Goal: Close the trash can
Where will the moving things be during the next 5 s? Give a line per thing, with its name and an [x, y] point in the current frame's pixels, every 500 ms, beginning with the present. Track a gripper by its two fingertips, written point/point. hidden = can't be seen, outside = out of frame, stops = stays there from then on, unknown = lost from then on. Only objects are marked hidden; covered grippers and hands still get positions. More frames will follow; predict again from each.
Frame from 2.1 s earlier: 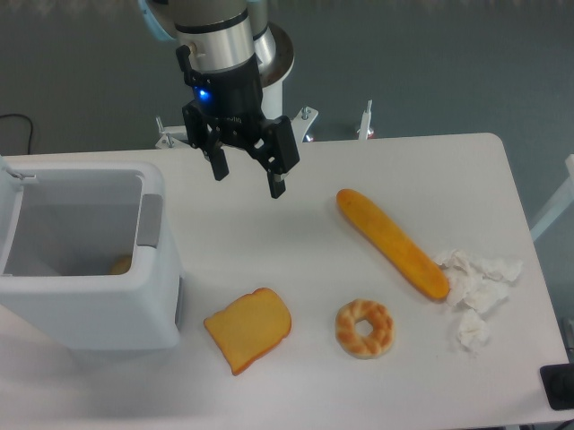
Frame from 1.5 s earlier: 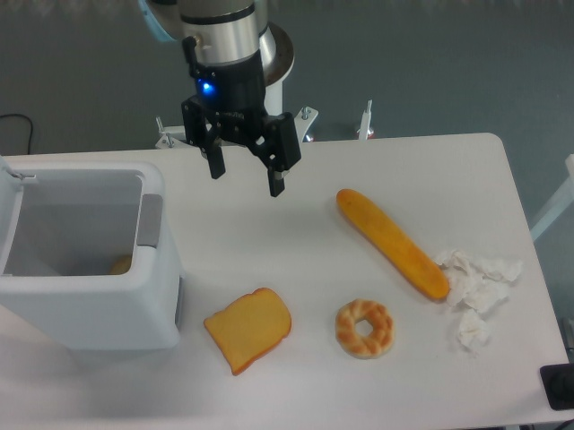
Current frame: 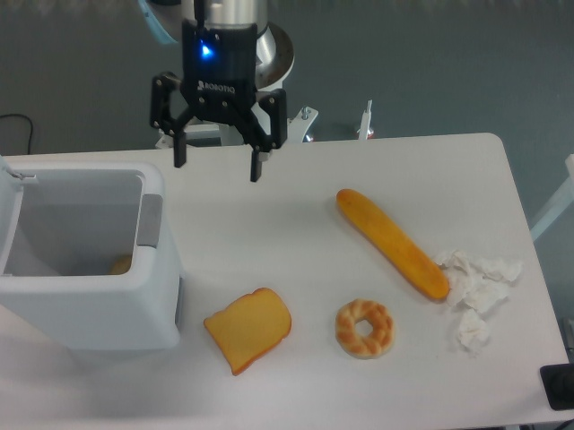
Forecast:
gripper: [254, 179]/[185, 166] [208, 156]/[130, 139] [122, 134]/[38, 95] [32, 103]/outside outside outside outside outside outside outside outside

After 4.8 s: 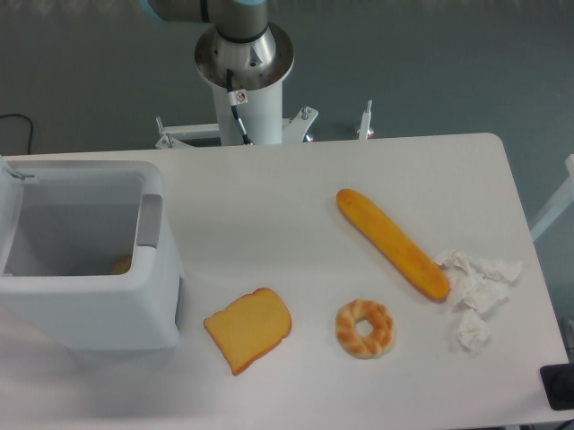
white trash can lid: [4, 213] [4, 213] [4, 208] [6, 192] [17, 196] [30, 203] [39, 208] [41, 209] [49, 213] [57, 216] [60, 218]
gripper: outside outside outside outside outside [8, 194]/outside [38, 205]/outside [46, 205]/outside [73, 217]/[10, 171] [80, 221]/[19, 175] [93, 220]/[33, 176]

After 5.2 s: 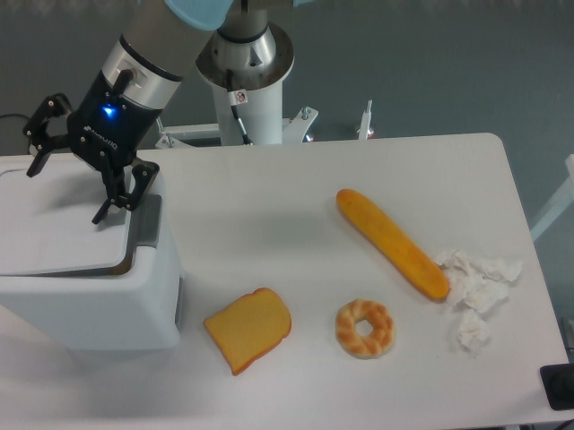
gripper: [95, 218]/[35, 174] [104, 211]/[43, 169] [105, 212]/[45, 170] [105, 213]/[45, 171] [106, 215]/[46, 174] [107, 216]/[48, 175] [110, 217]/[51, 176] [111, 219]/[52, 178] [112, 221]/[53, 181] stops

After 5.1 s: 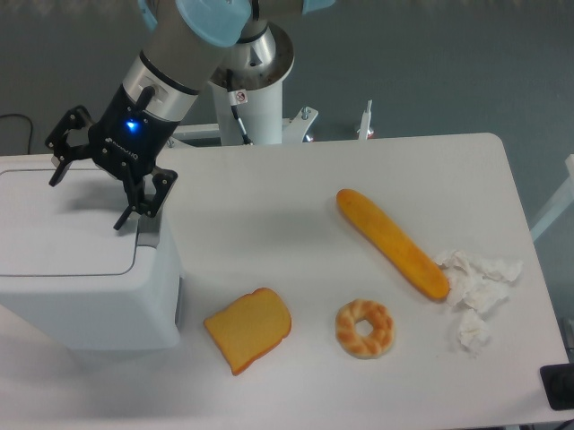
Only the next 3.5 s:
gripper: [116, 223]/[57, 183] [117, 222]/[58, 182] [119, 217]/[58, 177] [198, 215]/[131, 180] [312, 207]/[244, 179] [404, 173]/[336, 165] [433, 144]/[374, 133] [456, 120]/[401, 106]

